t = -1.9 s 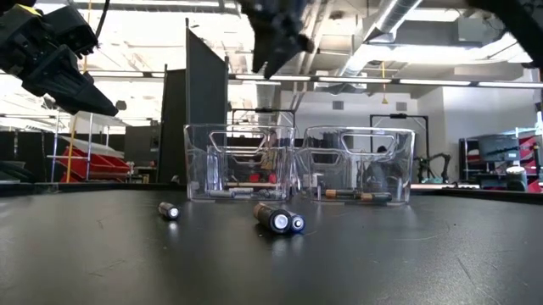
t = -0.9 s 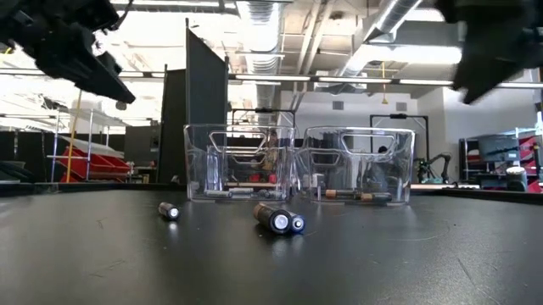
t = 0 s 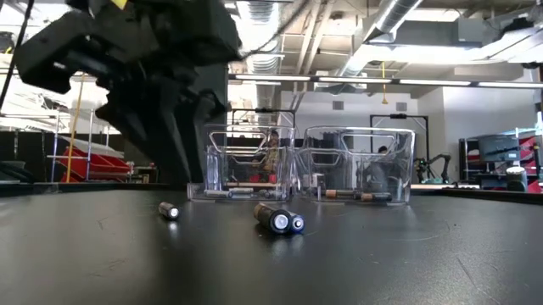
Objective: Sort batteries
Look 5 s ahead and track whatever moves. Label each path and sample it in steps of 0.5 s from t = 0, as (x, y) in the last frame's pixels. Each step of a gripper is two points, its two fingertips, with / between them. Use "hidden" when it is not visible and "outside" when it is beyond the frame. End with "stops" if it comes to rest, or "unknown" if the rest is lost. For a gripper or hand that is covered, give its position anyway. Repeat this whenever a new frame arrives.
small black battery: (169, 210) (166, 210) (166, 209) (170, 209) (193, 200) (244, 176) (295, 153) (328, 149) (334, 175) (337, 191) (339, 193)
left gripper: (184, 189)/(202, 182) (162, 206)/(182, 201) (150, 216)/(168, 213) (153, 215)/(167, 213) (178, 205)/(189, 203) (234, 180)/(242, 178) (290, 156)/(296, 154) (325, 151)/(329, 149) (330, 176)/(334, 175) (332, 191)/(337, 190) (331, 182)/(338, 180)
right gripper: outside outside outside outside outside outside outside (484, 173)/(501, 193) (471, 172)/(488, 192) (463, 172)/(480, 191) (462, 172)/(480, 191)

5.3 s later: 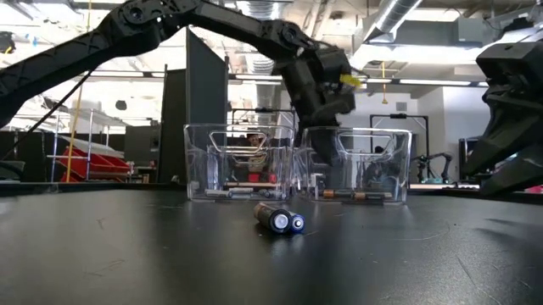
silver and blue battery: (288, 219) (288, 219) (288, 219) (288, 219) (288, 219) (288, 219) (288, 219) (288, 219) (289, 219) (293, 219) (307, 219)
left gripper: (331, 167)/(338, 164) (331, 87)/(338, 82) (356, 57)/(366, 49) (308, 92)/(318, 84) (220, 81)/(227, 73) (195, 93)/(204, 88) (249, 110)/(258, 103) (278, 135)/(294, 130) (240, 183)/(273, 183) (240, 215)/(267, 209) (221, 221)/(249, 214)
right gripper: (462, 172)/(480, 191) (483, 180)/(494, 199) (509, 185)/(524, 195) outside (449, 73)/(446, 102) (411, 81)/(417, 105) (413, 88)/(420, 111) (420, 93)/(428, 115) (435, 94)/(440, 117) stops

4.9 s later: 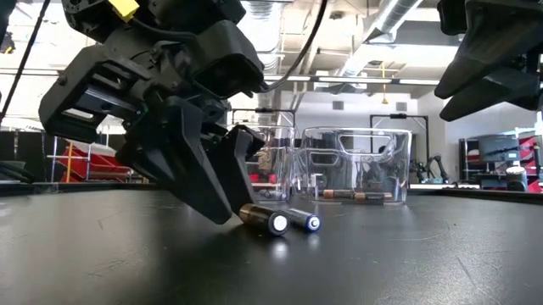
large black and copper battery: (264, 219) (266, 219) (279, 219) (285, 219) (281, 219) (278, 218) (274, 215) (269, 207) (295, 144) (338, 84) (345, 137)
silver and blue battery: (302, 219) (325, 219) (324, 219) (315, 219) (327, 218) (335, 218) stops
left gripper: (224, 222)/(249, 215) (210, 216)/(247, 210) (231, 203)/(267, 196) (262, 213)/(295, 202) (266, 225)/(299, 216) (272, 228)/(297, 221) (276, 224)/(290, 218) (275, 218)/(286, 212) (302, 156)/(310, 150) (340, 91)/(347, 87) (342, 141)/(347, 138)
right gripper: (435, 95)/(440, 118) (435, 94)/(440, 117) (435, 94)/(440, 117) (435, 94)/(441, 117) (436, 95)/(442, 118) (437, 96)/(442, 119) (440, 96)/(444, 119) (446, 95)/(450, 119) (458, 93)/(461, 119) (466, 117)/(478, 138) (439, 142)/(460, 159)

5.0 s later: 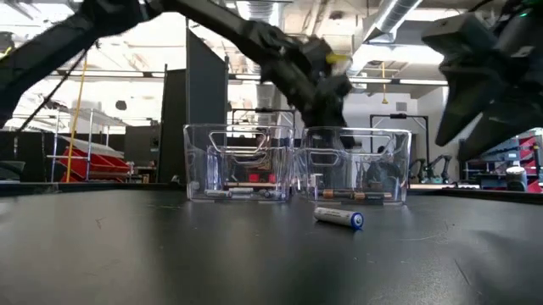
large black and copper battery: (345, 141) (350, 185) (350, 190) stops
silver and blue battery: (339, 218) (339, 218) (339, 218) (339, 218) (339, 218) (339, 218) (339, 218) (339, 218) (347, 218) (356, 218) (357, 211)
left gripper: (342, 145)/(347, 142) (347, 189)/(352, 186) (346, 191)/(354, 189) (346, 170)/(356, 166) (346, 146)/(357, 140) (346, 125)/(359, 118) (347, 147)/(355, 142) (339, 190)/(354, 186) (333, 219)/(350, 214) (336, 225)/(348, 220) (336, 218)/(344, 214)
right gripper: (437, 144)/(458, 160) (419, 143)/(441, 159) (419, 144)/(442, 160) (452, 139)/(472, 157) (490, 132)/(505, 153) (527, 126)/(537, 150) (540, 129)/(541, 152) stops

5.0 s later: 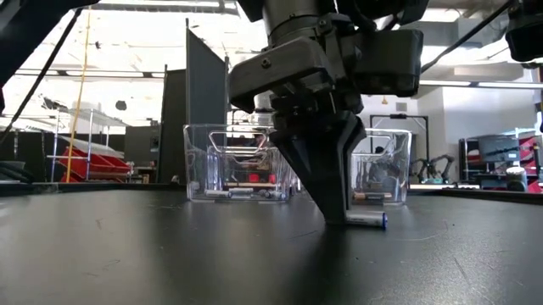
silver and blue battery: (358, 218) (337, 120) (307, 142) (278, 164) (249, 186) (250, 189) stops
left gripper: (337, 225)/(345, 220) (325, 127)/(331, 124) (298, 147)/(304, 144) (271, 167)/(277, 164) (243, 186)/(250, 185) (246, 174)/(254, 172) (247, 149)/(256, 146) (235, 80)/(243, 74) (173, 39)/(180, 31) (70, 67)/(75, 60) (2, 106)/(8, 102)
right gripper: (540, 129)/(541, 152) (539, 129)/(541, 152) (494, 137)/(503, 156) (449, 146)/(463, 160) (404, 154)/(423, 164) (404, 155)/(423, 164) (409, 154)/(425, 162) (426, 144)/(431, 149) (418, 122)/(422, 126) (404, 108)/(407, 116) (409, 98)/(409, 117)

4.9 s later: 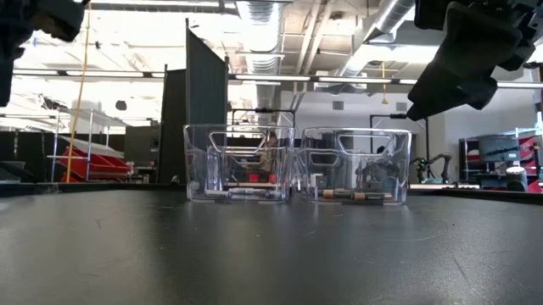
right gripper: (409, 97)/(408, 117) (410, 100)/(411, 120) (413, 102)/(416, 122) (420, 104)/(424, 125) (427, 106)/(432, 128) stops

